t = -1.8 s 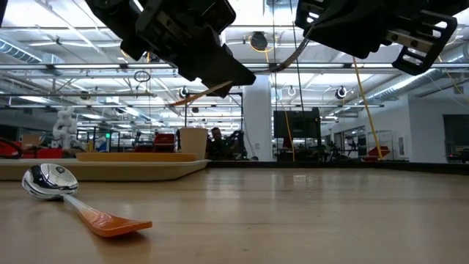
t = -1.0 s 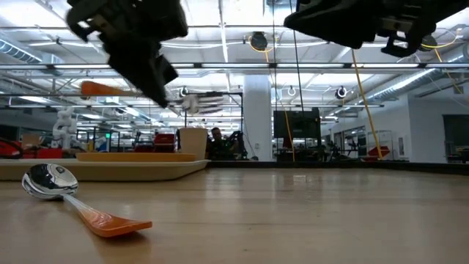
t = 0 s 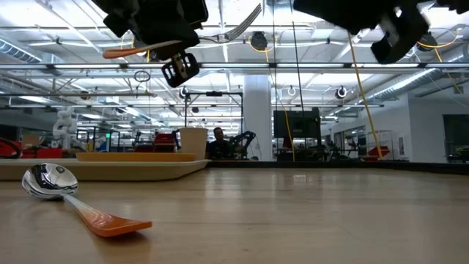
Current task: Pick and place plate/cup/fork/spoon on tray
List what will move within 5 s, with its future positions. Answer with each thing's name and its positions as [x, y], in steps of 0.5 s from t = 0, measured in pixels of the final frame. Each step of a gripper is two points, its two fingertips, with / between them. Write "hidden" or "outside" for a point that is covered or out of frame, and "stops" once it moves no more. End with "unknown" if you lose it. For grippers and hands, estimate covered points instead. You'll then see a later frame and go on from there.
fork with orange handle: [183, 40] [178, 65] [168, 65] [168, 61] [165, 61] [167, 60] [169, 60] [166, 63] [166, 73] [165, 78] [157, 80]
robot's left gripper: [194, 43]/[193, 42] [182, 70]/[181, 68] [169, 67]/[168, 67] [169, 63]/[169, 62] [164, 63]/[163, 62] [192, 81]/[182, 61] [192, 53]/[175, 41] [171, 49]/[155, 36] [173, 82]/[158, 71] [163, 103]/[150, 95] [158, 98]/[157, 97]
robot's right gripper: [289, 10]/outside [251, 37]/[246, 22] [254, 38]/[248, 22] [222, 53]/[216, 36] [221, 53]/[220, 49] [221, 59]/[221, 59] [209, 55]/[209, 55] [204, 58]/[204, 58] [207, 66]/[207, 66] [208, 71]/[208, 71] [210, 76]/[210, 76]

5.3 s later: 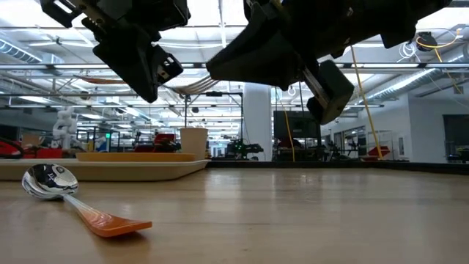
fork with orange handle: [150, 84] [111, 130] [82, 156] [104, 158] [117, 158] hidden hidden hidden hidden hidden hidden
robot's left gripper: [152, 102]/[151, 102] [121, 140]/[120, 140] [103, 172]/[102, 172] [112, 174]/[110, 174] [113, 173]/[111, 174] [114, 172]/[113, 173] [127, 163]/[119, 168] [155, 88]/[148, 85] [95, 72]/[71, 66] [77, 179]/[13, 195] [66, 203]/[44, 209]
robot's right gripper: [209, 73]/[206, 68] [216, 67]/[210, 53] [221, 22]/[216, 9] [221, 24]/[216, 11] [221, 24]/[216, 12] [221, 24]/[216, 12] [221, 24]/[216, 12] [221, 23]/[216, 12] [226, 39]/[222, 33] [226, 38]/[222, 33] [231, 29]/[226, 24]

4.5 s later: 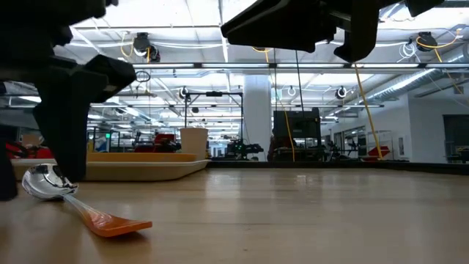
spoon with orange handle: [81, 204] [84, 201] [101, 182] [156, 128] [178, 125] [183, 124] [188, 124] [193, 123] [196, 121] [199, 98] [205, 39]
robot's left gripper: [77, 179]/[13, 195] [66, 203]/[44, 209] [92, 177]/[90, 178] [145, 129]/[145, 129] [170, 128]/[169, 128] [179, 129]/[179, 129] [186, 128]/[186, 128] [192, 125]/[191, 125] [194, 123]/[193, 124] [199, 73]/[197, 73] outside
robot's right gripper: [226, 38]/[222, 33] [231, 29]/[226, 24] [230, 34]/[227, 28] [220, 23]/[222, 31] [232, 63]/[235, 71] [237, 95]/[244, 103] [235, 115]/[241, 116] [238, 122]/[241, 123] [239, 124]/[240, 124] [245, 103]/[246, 103] [247, 33]/[248, 33]

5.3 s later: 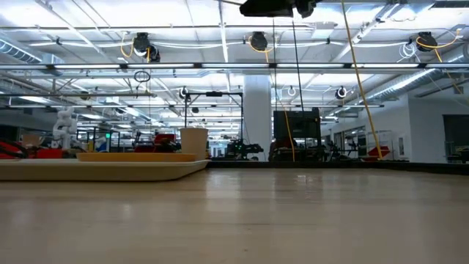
spoon with orange handle: [211, 1] hidden hidden hidden hidden [229, 13] [215, 34] [215, 35] [218, 30] [234, 9] [257, 2]
robot's left gripper: outside outside outside outside outside [227, 22]/[227, 22] [226, 41]/[226, 41] [226, 42]/[226, 42] [224, 42]/[226, 37] [208, 18]/[213, 13] outside
robot's right gripper: [242, 12]/[245, 13] outside outside outside outside outside outside/[218, 13] [205, 11]/[207, 17] [208, 9]/[208, 9] outside outside

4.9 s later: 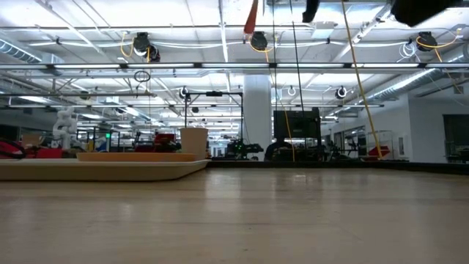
spoon with orange handle: [255, 1] [264, 6] hidden hidden [278, 11] [278, 11] [277, 13] [277, 13] [263, 16] [250, 19] [189, 60]
robot's left gripper: outside [251, 15]/[265, 17] [258, 25]/[273, 25] [256, 42]/[271, 43] [266, 48]/[280, 51] [268, 48]/[277, 50] [266, 51]/[279, 53] [268, 52]/[276, 53] [268, 52]/[274, 53] [251, 41]/[256, 42] [175, 56]/[175, 56]
robot's right gripper: outside outside outside outside [279, 2]/[279, 2] [277, 2]/[277, 2] [276, 3]/[276, 3] [276, 3]/[276, 3] [276, 4]/[276, 4] [268, 9]/[276, 18] [263, 25]/[271, 36]

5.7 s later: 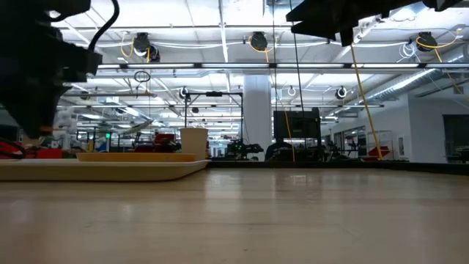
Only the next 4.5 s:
spoon with orange handle: [86, 130] [79, 149] [92, 150] [97, 155] hidden hidden hidden hidden hidden [92, 161]
robot's left gripper: [45, 135]/[37, 137] [40, 156]/[31, 158] [51, 158]/[42, 159] [54, 164]/[45, 165] [54, 166]/[41, 168] [59, 158]/[44, 160] [62, 160]/[54, 162] [48, 169]/[40, 170] [45, 172]/[36, 175] [47, 174]/[40, 177]

